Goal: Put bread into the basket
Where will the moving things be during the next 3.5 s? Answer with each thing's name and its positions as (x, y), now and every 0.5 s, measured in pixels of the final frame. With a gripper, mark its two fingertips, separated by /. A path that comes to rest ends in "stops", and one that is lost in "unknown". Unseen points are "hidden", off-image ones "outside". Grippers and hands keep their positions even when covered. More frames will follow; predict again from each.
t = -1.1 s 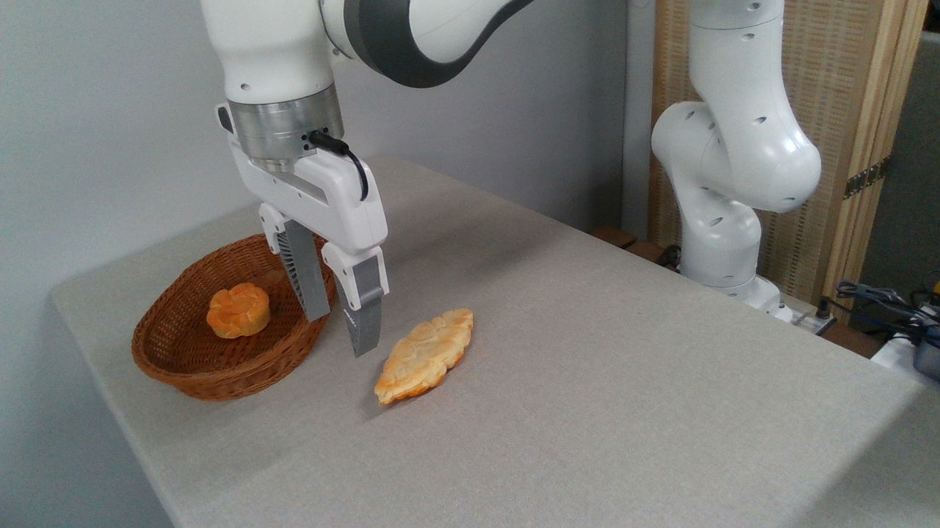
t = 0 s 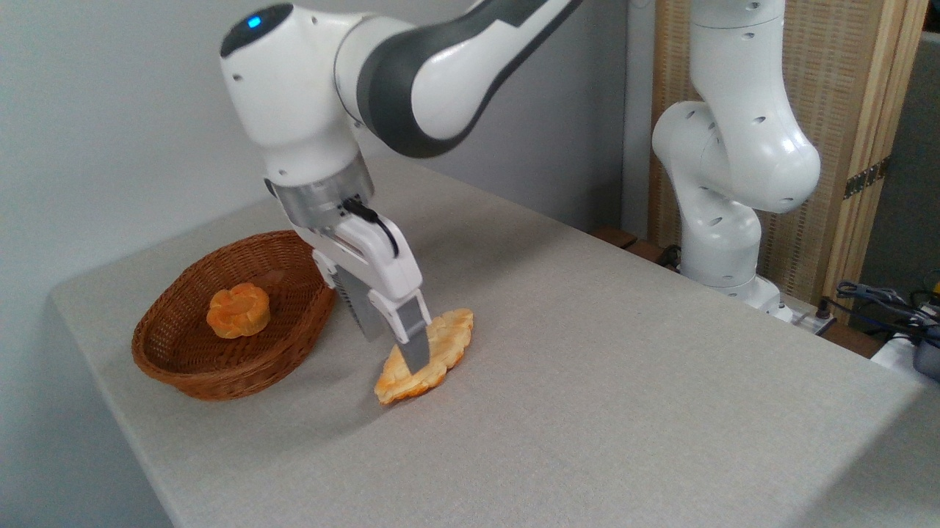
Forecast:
oval golden pastry: (426, 356) (423, 356) (421, 355) (403, 345) (328, 294) (253, 243) (264, 265) (260, 271)
robot gripper: (373, 339)/(417, 370) (384, 340)/(423, 368) (395, 342)/(430, 365) (390, 334)/(419, 354) (321, 286)/(342, 305) (251, 238)/(264, 257) (264, 263)/(279, 285) (248, 260)/(267, 290)

